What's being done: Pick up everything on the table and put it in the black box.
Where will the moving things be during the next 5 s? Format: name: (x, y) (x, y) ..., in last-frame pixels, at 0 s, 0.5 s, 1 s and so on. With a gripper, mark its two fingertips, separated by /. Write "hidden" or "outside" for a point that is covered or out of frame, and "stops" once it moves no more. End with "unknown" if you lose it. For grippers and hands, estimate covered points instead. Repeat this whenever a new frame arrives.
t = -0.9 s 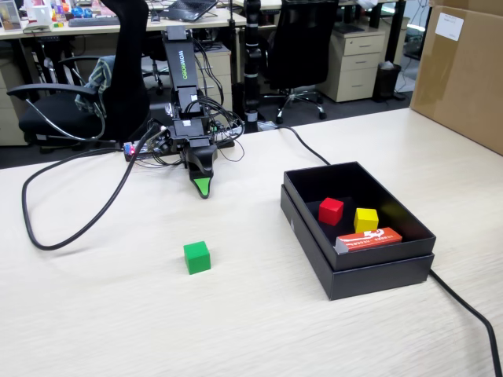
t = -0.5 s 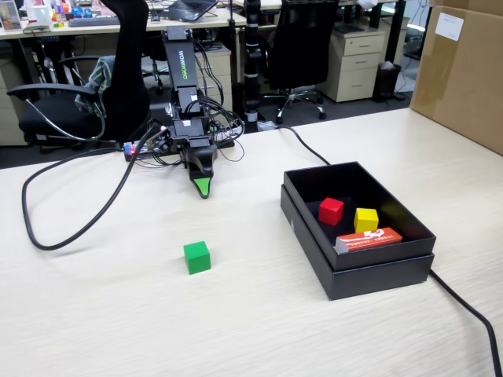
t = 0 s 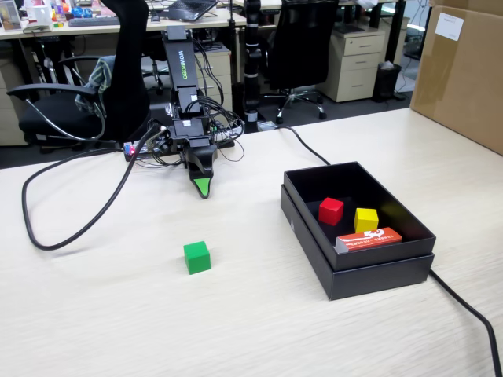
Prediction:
green cube: (197, 258) (197, 258) (197, 258) (197, 258) (197, 258) (197, 258) (197, 258) (196, 256) (210, 226) (282, 183) (324, 199)
robot gripper: (204, 197)/(207, 175) (204, 197)/(207, 175) (200, 194)/(202, 180) (196, 192)/(196, 185) (195, 210)/(195, 219) (195, 228)/(194, 253) (197, 246)/(199, 272) (197, 255)/(198, 274) (209, 227)/(211, 242) (279, 187)/(290, 196) (319, 205)/(332, 212)

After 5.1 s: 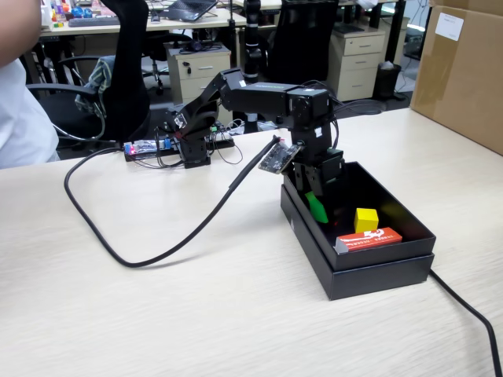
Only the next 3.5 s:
green cube: (325, 210) (325, 222) stops
robot gripper: (319, 215)/(331, 224) (314, 205)/(334, 210) (297, 170)/(326, 164) (205, 175)/(211, 161) (203, 187)/(210, 169) (207, 195)/(212, 174) stops

